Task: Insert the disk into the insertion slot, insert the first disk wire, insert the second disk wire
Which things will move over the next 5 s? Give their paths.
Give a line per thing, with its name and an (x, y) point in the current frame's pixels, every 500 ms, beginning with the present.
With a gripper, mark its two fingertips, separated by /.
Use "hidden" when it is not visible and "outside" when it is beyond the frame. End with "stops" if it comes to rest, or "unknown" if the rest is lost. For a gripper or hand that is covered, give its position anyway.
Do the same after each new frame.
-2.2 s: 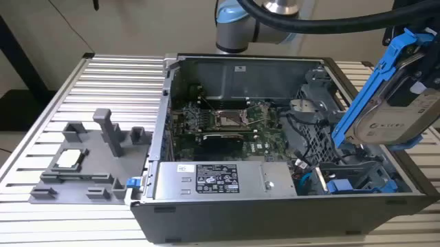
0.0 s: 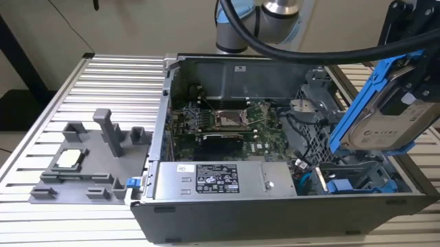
hard disk in blue caddy: (393, 106) (388, 111) (385, 115) (383, 116) (382, 118) (382, 118) (381, 119) (380, 121) (378, 125) (377, 128) (375, 132)
gripper: (377, 99)/(388, 112) (375, 103)/(385, 116) (372, 108)/(382, 121) (372, 110)/(382, 123) (372, 110)/(382, 123) (371, 111)/(381, 124) (370, 113)/(380, 125) (369, 115)/(379, 128) (367, 118)/(376, 130) (367, 121)/(376, 134) (368, 126)/(377, 139)

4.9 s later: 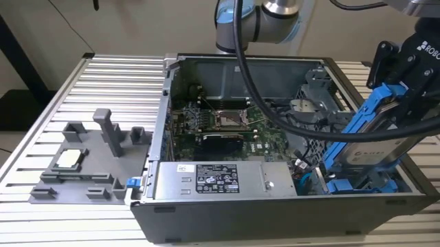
hard disk in blue caddy: (375, 131) (373, 135) (372, 139) (370, 141) (368, 143) (365, 146) (362, 150) (360, 153) (358, 156) stops
gripper: (368, 125)/(377, 138) (367, 130)/(376, 142) (365, 133)/(374, 145) (364, 134)/(373, 147) (362, 137)/(370, 150) (359, 141)/(367, 153) (356, 144)/(364, 157) (353, 148)/(361, 161) (351, 150)/(359, 163) stops

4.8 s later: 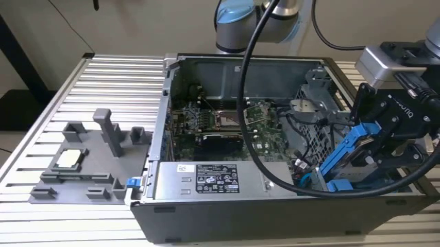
hard disk in blue caddy: (358, 156) (353, 163) (349, 169) (347, 175) stops
gripper: (351, 151)/(359, 163) (350, 149)/(360, 165) (350, 149)/(360, 165) (353, 145)/(363, 162) (360, 136)/(371, 153) (365, 132)/(376, 149) (373, 130)/(385, 147) (376, 127)/(388, 144) (370, 121)/(381, 136) stops

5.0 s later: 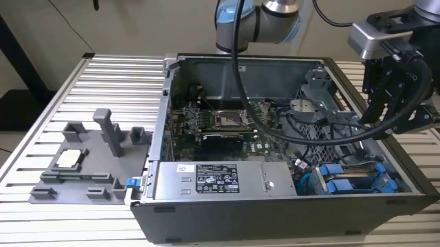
gripper: (369, 122)/(379, 137) (370, 125)/(381, 139) (370, 125)/(381, 140) (370, 126)/(380, 140) stops

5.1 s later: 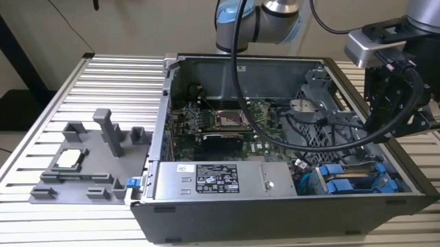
black disk cable with connector: (346, 124) (347, 124) (347, 125) (347, 125) (347, 125) (346, 127) (345, 130) (344, 131) (343, 132) stops
gripper: (371, 129)/(380, 140) (373, 131)/(378, 137) (374, 132)/(377, 137) (374, 132)/(377, 137) (373, 132)/(376, 137) (370, 134)/(373, 139) (368, 137)/(371, 142) (367, 139)/(370, 143) (365, 140)/(368, 145) (364, 142)/(367, 146) (363, 144)/(366, 149)

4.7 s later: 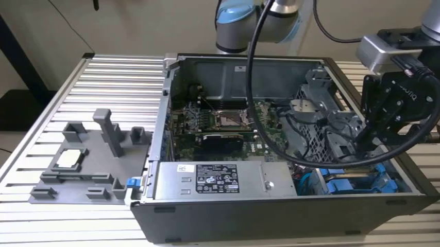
black disk cable with connector: (342, 134) (342, 135) (342, 136) (343, 137) (346, 136) (348, 134) (349, 133) stops
gripper: (363, 143)/(367, 147) (363, 145)/(366, 149) (363, 147)/(366, 152) (367, 151)/(370, 155) (373, 152)/(376, 157) (372, 152)/(375, 157) (371, 152)/(374, 157) (373, 155)/(376, 160) (370, 157)/(373, 161) stops

